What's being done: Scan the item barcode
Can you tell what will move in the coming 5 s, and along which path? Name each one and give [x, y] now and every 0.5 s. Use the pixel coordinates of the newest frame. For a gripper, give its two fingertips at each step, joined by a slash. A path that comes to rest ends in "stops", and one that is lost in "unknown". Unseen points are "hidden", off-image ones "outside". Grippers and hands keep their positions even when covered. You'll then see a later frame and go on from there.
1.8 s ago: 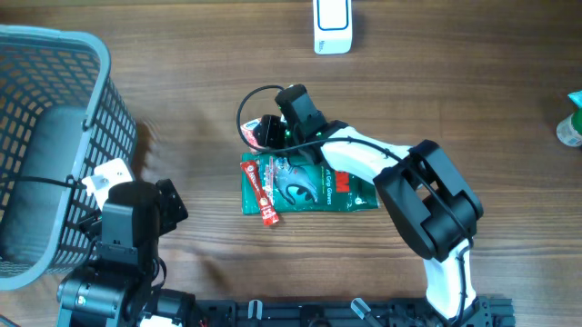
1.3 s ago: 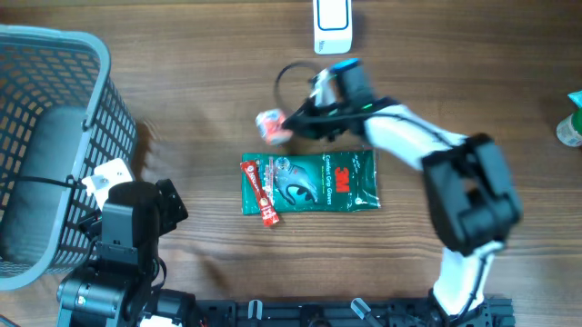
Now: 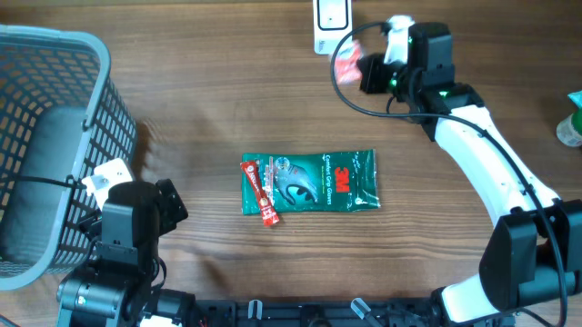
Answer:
small pink and white packet: [348, 62] hidden hidden hidden [559, 107] stops
red coffee stick sachet: [259, 193] [259, 193] [259, 193] [259, 193] [259, 193] [259, 193] [269, 172] [287, 133] [286, 124] [288, 116] [306, 106]
robot's right gripper: [361, 61]/[362, 61] [368, 11]/[369, 11] [382, 4]/[383, 4] outside [536, 50]/[574, 79] [300, 148]/[336, 146] [245, 191]/[269, 180] [275, 144]/[275, 144] [278, 120]/[277, 120] [276, 112]/[276, 112] [308, 106]/[308, 106]

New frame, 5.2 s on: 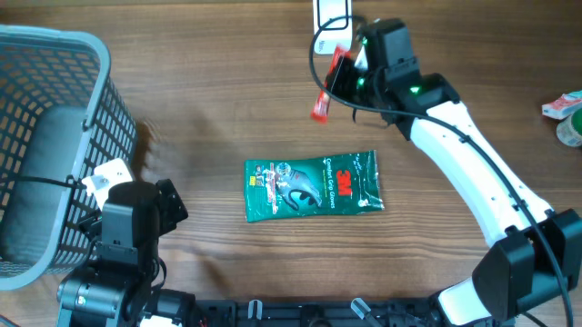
red coffee stick sachet: [329, 84] [332, 36] [345, 15] [466, 66] [522, 90] stops
green 3M gloves pack: [313, 186] [313, 186] [313, 186] [313, 186] [313, 186] [313, 186] [313, 186] [312, 186] [309, 187] [302, 184] [296, 203]
robot's left gripper: [109, 208]/[163, 185] [109, 208]/[163, 185] [109, 208]/[163, 185] [109, 208]/[163, 185] [109, 208]/[163, 185] [109, 208]/[163, 185] [142, 192]/[192, 175] [169, 179]/[214, 161] [189, 179]/[231, 161] [191, 174]/[233, 156] [241, 127]/[273, 121]
robot's right gripper: [328, 81]/[329, 81] [352, 6]/[352, 7] outside [522, 62]/[526, 66] [470, 58]/[498, 92] [343, 118]/[380, 131] [354, 159]/[393, 185] [345, 198]/[365, 219] [368, 206]/[368, 206] [343, 184]/[343, 184] [330, 212]/[330, 212]

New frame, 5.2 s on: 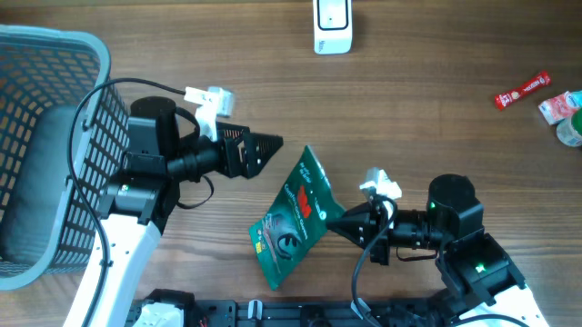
green 3M gloves pack: [294, 217] [305, 233] [316, 247] [310, 217] [309, 207] [303, 173] [286, 127] [269, 132] [265, 134] stops
robot's left gripper: [250, 130]/[280, 141] [261, 144]/[280, 174] [267, 161]/[275, 192] [269, 171]/[276, 203] [277, 190]/[285, 210] [277, 184]/[277, 184] [249, 123]/[249, 123] [219, 109]/[219, 109] [219, 114]/[219, 113] [221, 119]/[221, 119] [227, 121]/[227, 121]
robot's right gripper: [327, 224]/[327, 224] [324, 237]/[324, 237] [324, 226]/[324, 225] [321, 199]/[321, 198] [320, 197]/[320, 196] [342, 214]/[332, 172] [349, 153]/[361, 155] [357, 154]/[371, 178] [323, 191]/[350, 163] [270, 169]/[305, 131] [268, 143]/[298, 114]

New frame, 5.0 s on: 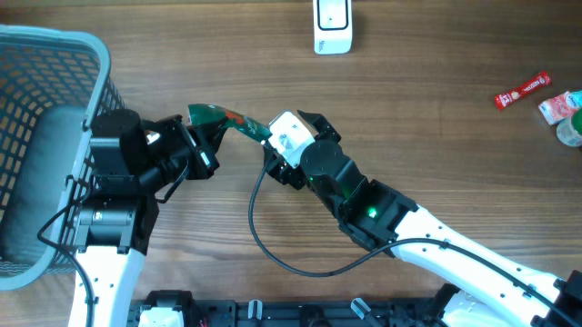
red coffee stick sachet: [522, 90] [522, 90] [522, 90] [522, 90] [522, 90] [522, 90] [522, 90] [522, 90] [522, 90] [527, 92] [534, 94]
green 3M gloves pack: [264, 136] [298, 139] [326, 147] [331, 159] [339, 142] [365, 90] [372, 32] hidden hidden [534, 133] [528, 139]
robot's left gripper: [227, 121]/[227, 121] [234, 134]/[222, 108] [218, 189]/[233, 147] [219, 193]/[264, 183] [208, 186]/[259, 183] stops
robot's right gripper: [268, 143]/[298, 114] [286, 135]/[287, 135] [348, 160]/[349, 160] [340, 186]/[340, 186] [351, 167]/[351, 167] [385, 102]/[386, 102] [369, 19]/[369, 19] outside [475, 30]/[476, 30] [547, 135]/[577, 147] [485, 32]/[540, 41]

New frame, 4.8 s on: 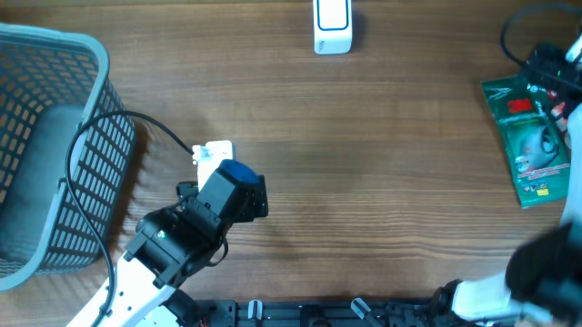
robot's left gripper: [207, 186]/[257, 182] [207, 186]/[257, 182] [207, 186]/[257, 183] [207, 186]/[257, 183] [207, 186]/[257, 183] [207, 186]/[257, 183] [204, 183]/[254, 179] [149, 169]/[196, 159] [147, 181]/[191, 171] [153, 175]/[201, 172] [153, 174]/[202, 173]
robot's right gripper: [535, 53]/outside [472, 68]/[512, 89] [451, 120]/[505, 115] [424, 179]/[484, 154] [429, 162]/[468, 166] stops

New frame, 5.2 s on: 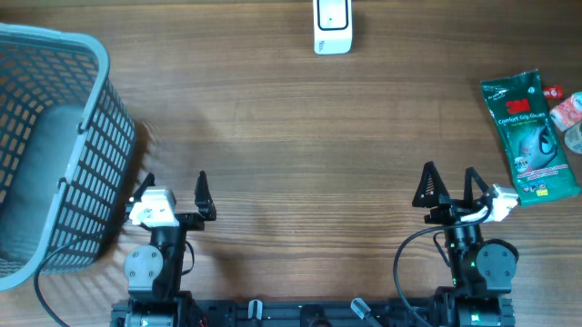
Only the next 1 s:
robot's right gripper: [428, 163]/[467, 168] [418, 168]/[469, 164] [418, 169]/[470, 164]

